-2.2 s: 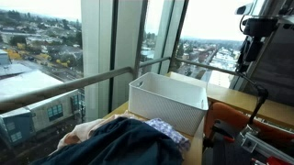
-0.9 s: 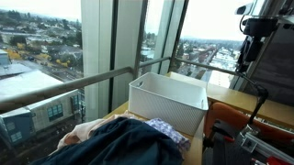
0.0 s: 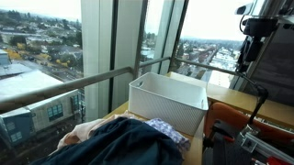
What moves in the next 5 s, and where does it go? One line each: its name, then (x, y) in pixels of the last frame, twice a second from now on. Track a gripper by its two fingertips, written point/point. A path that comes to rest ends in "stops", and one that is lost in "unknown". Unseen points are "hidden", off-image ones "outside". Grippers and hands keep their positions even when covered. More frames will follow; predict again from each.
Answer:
dark teal garment: (122, 147) (122, 147) (122, 147) (122, 147) (122, 147) (122, 147) (122, 147) (121, 147) (119, 147) (120, 138) (123, 111)
gripper: (240, 63)/(243, 70) (240, 63)/(243, 70) (240, 63)/(243, 70) (240, 63)/(243, 70) (239, 63)/(242, 70) (205, 49)/(207, 57) (166, 53)/(169, 62) (156, 82)/(160, 98) (156, 124)/(163, 150) (157, 141)/(162, 156) (152, 119)/(152, 120)

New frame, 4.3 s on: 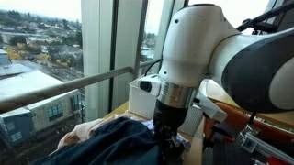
dark teal garment: (119, 147) (122, 120) (125, 93) (128, 64) (140, 28) (153, 29) (154, 41) (155, 51) (160, 44) (166, 42) (170, 52)
gripper: (156, 141)/(163, 161) (156, 133)/(157, 137) (142, 69)/(142, 70) outside outside outside (162, 8)/(162, 8) (169, 18)/(168, 18) outside outside (174, 5)/(174, 5)

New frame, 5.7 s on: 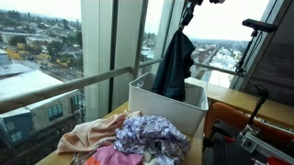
dark teal garment: (175, 70) (173, 82) (172, 93) (171, 98) (171, 98) (171, 98) hidden hidden (171, 98) stops
purple floral garment: (152, 138) (152, 138) (152, 138) (152, 138) (152, 138) (152, 138) (152, 138) (151, 138) (148, 136) (146, 118) (143, 80)
gripper: (179, 33)/(179, 33) (180, 38)/(180, 38) (178, 36)/(179, 39) (166, 41)/(175, 50) (163, 63)/(177, 75) (163, 95)/(180, 113) (161, 116)/(176, 136) (159, 124)/(171, 142) (155, 124)/(159, 131) (150, 89)/(151, 89) (152, 36)/(152, 36)

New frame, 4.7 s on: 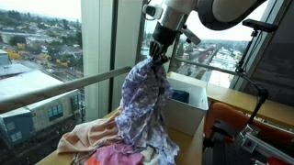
purple floral garment: (145, 110) (143, 65) (147, 34) (148, 21) (156, 19) (158, 21) (159, 23) (160, 25) (164, 30) (174, 44) (177, 62)
gripper: (150, 70)/(151, 71) (154, 22)/(154, 23) outside outside outside outside outside outside outside (183, 6)/(183, 6) (186, 34)/(187, 35)

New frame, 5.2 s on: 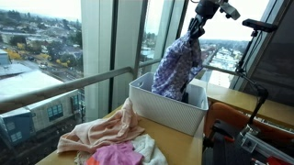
purple floral garment: (177, 69) (181, 77) (180, 80) (174, 98) (174, 98) (174, 98) (174, 98) (174, 98) hidden hidden hidden
pink shirt with orange print: (115, 156) (115, 156) (115, 156) (115, 156) (115, 156) (115, 156) (115, 156) (115, 156) (115, 156) (119, 147) (122, 138)
white cloth: (142, 153) (142, 153) (142, 153) (142, 153) (142, 153) (142, 153) (142, 153) (142, 153) (142, 155) (146, 144) (150, 133)
peach garment: (104, 131) (104, 131) (104, 131) (104, 131) (104, 131) (104, 131) (104, 131) (104, 131) (104, 131) (106, 126) (109, 120)
gripper: (186, 43)/(186, 44) (188, 55)/(188, 56) (188, 56)/(189, 58) (187, 49)/(190, 56) (180, 45)/(185, 55) (166, 67)/(176, 81) (148, 107)/(162, 131) (140, 128)/(154, 155) (133, 149)/outside (135, 162)/outside (141, 150)/(143, 156)

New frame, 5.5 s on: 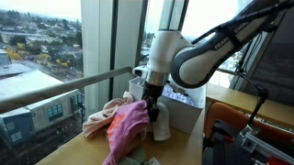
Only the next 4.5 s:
pink shirt with orange print: (126, 130) (130, 89) (137, 61) (152, 55) (160, 71) (167, 82) (167, 74) (167, 71) (165, 79) (167, 87)
white cloth: (154, 123) (158, 89) (166, 65) (176, 59) (183, 74) (188, 85) (187, 76) (187, 74) (186, 84) (184, 92)
gripper: (145, 115)/(147, 119) (149, 78)/(150, 82) (156, 52)/(157, 55) (168, 50)/(169, 52) (179, 68)/(180, 70) (182, 79)/(183, 82) (182, 66)/(182, 68) (180, 64)/(181, 66) (177, 76)/(178, 78) (178, 78)/(179, 83)

